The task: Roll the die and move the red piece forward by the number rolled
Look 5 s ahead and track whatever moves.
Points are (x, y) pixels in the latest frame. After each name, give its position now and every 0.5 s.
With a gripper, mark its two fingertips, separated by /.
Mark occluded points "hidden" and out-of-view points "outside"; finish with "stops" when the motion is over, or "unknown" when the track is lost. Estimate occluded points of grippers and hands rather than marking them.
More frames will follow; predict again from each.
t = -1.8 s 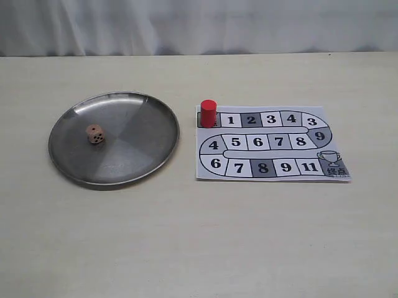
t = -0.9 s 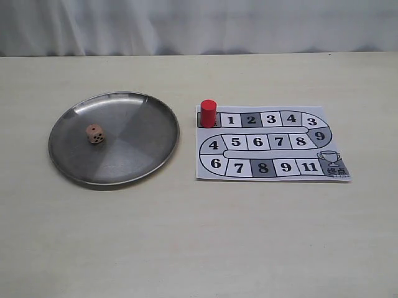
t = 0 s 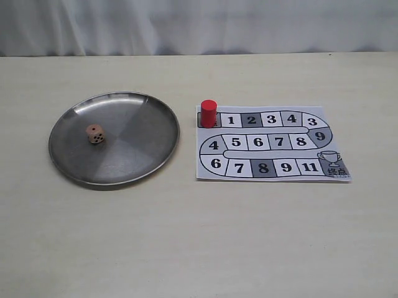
wooden die: (95, 133) (95, 133) (95, 133) hidden hidden hidden (209, 68) hidden hidden hidden (231, 145)
robot's right gripper: outside (323, 137)/(326, 137) (149, 138)/(179, 126) (82, 139)/(113, 122) (89, 142)/(104, 132) (100, 100)/(117, 90) (198, 73)/(215, 66) (231, 121)/(246, 115) (218, 126)/(254, 113) (222, 101)/(258, 89) (251, 131)/(254, 130)

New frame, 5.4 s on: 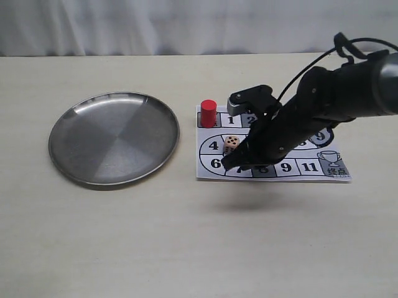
red cylinder piece: (208, 114) (208, 114) (208, 114) (208, 114) (208, 114) (208, 114) (214, 104) (228, 76) (237, 110) (248, 101) (260, 92)
robot's right gripper: (243, 165)/(245, 164) (243, 172)/(245, 171) (234, 142)/(236, 141) (202, 109)/(234, 98) (188, 113)/(219, 96) (198, 116)/(212, 108) (197, 109)/(211, 101) (218, 50)/(235, 43) (223, 114)/(237, 107) (239, 14)/(259, 6) (253, 63)/(271, 58)

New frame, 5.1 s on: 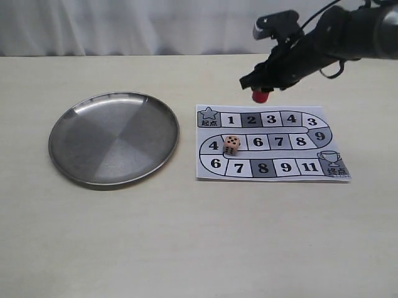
red cylinder piece: (262, 90) (266, 66) (271, 42) (279, 23) (274, 79) (272, 109) (290, 72) (300, 87) (307, 82) (316, 77) (315, 116)
robot's right gripper: (252, 85)/(268, 80) (250, 111)/(266, 106) (254, 75)/(271, 70) (269, 14)/(290, 9) (263, 114)/(279, 110) (261, 112)/(277, 108) (281, 49)/(300, 45) (290, 107)/(307, 104) (288, 112)/(305, 109) (319, 53)/(339, 51) (304, 115)/(322, 113)

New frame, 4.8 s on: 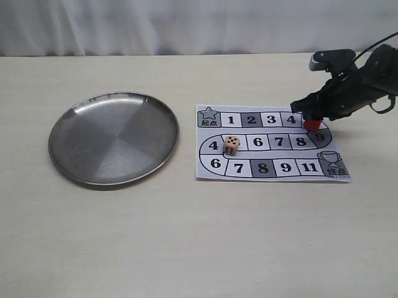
robot's right gripper: (305, 114)/(322, 112) (304, 115)/(322, 113) (303, 87)/(339, 84) outside outside outside outside outside stops

